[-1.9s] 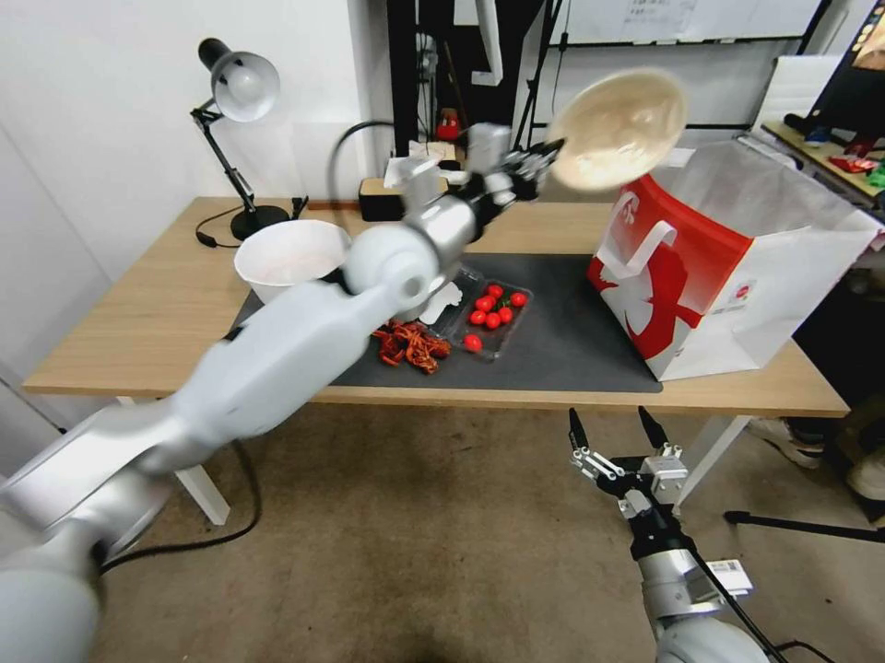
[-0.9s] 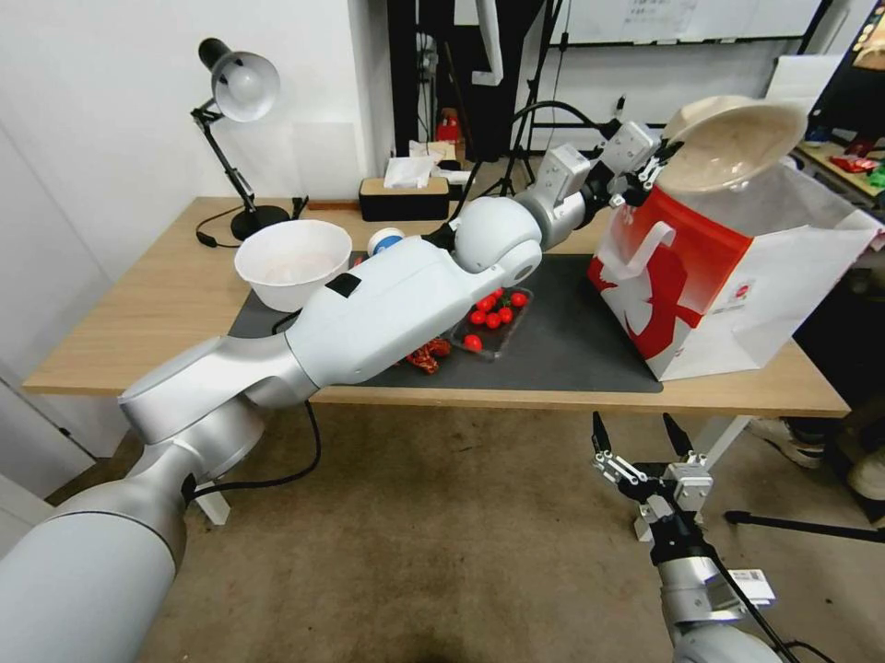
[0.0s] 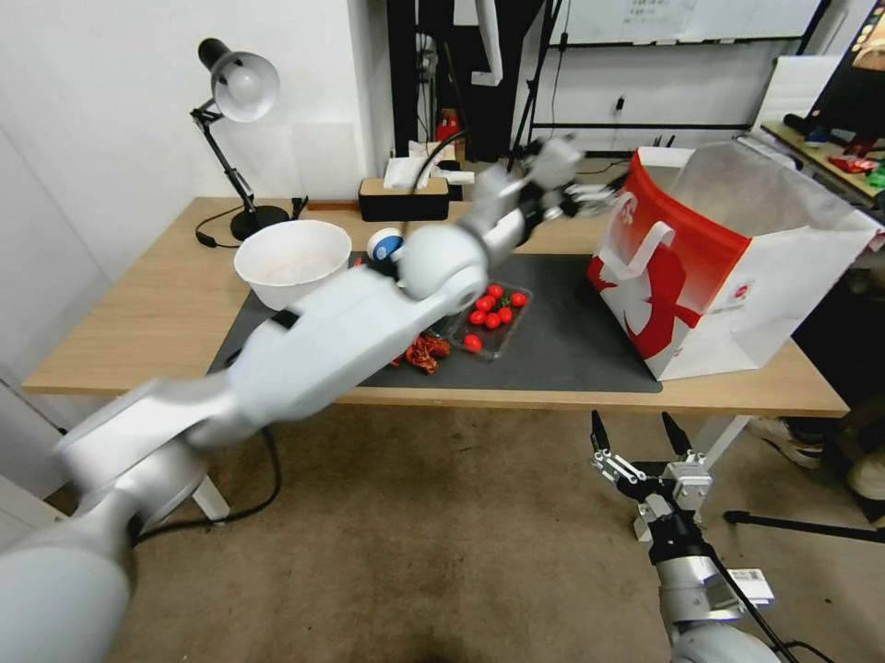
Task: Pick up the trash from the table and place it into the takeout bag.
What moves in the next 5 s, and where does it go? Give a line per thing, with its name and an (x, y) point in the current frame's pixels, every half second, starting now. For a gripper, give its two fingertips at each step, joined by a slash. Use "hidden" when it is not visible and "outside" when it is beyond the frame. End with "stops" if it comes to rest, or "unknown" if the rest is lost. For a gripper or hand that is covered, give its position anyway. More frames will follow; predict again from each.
robot's left gripper: (583, 133)/(635, 168) (395, 244)/(452, 272) (281, 356)/(343, 371) (253, 397)/(318, 407) (251, 401)/(315, 409) (276, 299)/(338, 310) (344, 239)/(399, 243) (373, 238)/(426, 238) (385, 257)/(434, 252) (382, 264)/(429, 256) (391, 266)/(417, 260)

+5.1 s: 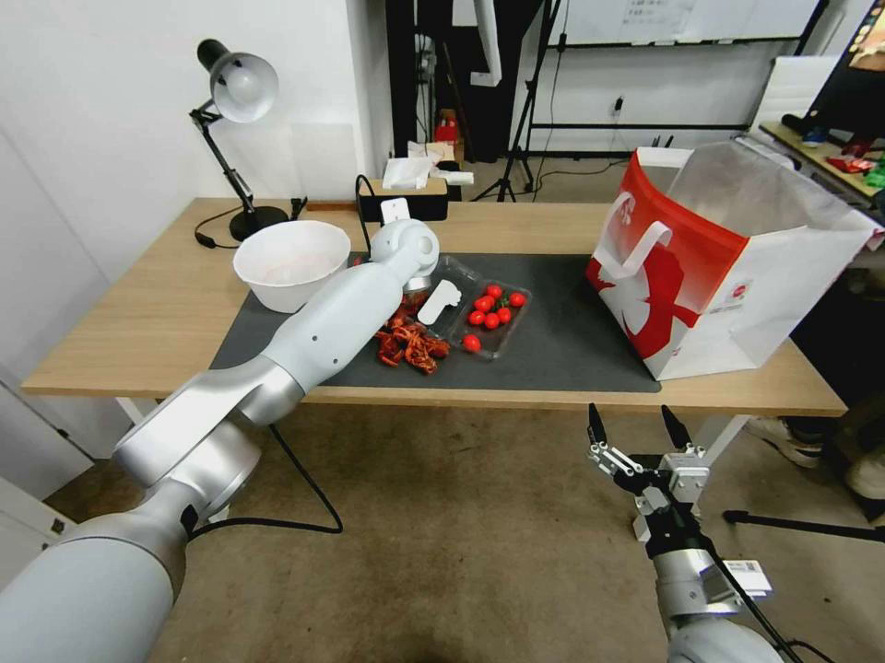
blue paper cup with white lid: hidden hidden (604, 65) (770, 112) (762, 137) hidden hidden hidden hidden hidden hidden
robot's left gripper: (392, 266)/(416, 261) (402, 240)/(422, 236) (590, 93)/(618, 96) (729, 136)/(755, 155) (724, 156)/(749, 175) (715, 149)/(761, 184) (644, 141)/(708, 177) (446, 220)/(504, 243) (322, 283)/(385, 295) (251, 390)/(317, 389) (252, 402)/(318, 400)
robot's right gripper: (662, 405)/(594, 404) (661, 404)/(593, 402) (661, 406)/(593, 404) (666, 409)/(597, 406) (667, 410)/(599, 406) (665, 411)/(598, 407) (662, 412)/(594, 409) (661, 412)/(594, 409) (658, 407)/(590, 405) (657, 408)/(590, 407) (645, 410)/(581, 411)

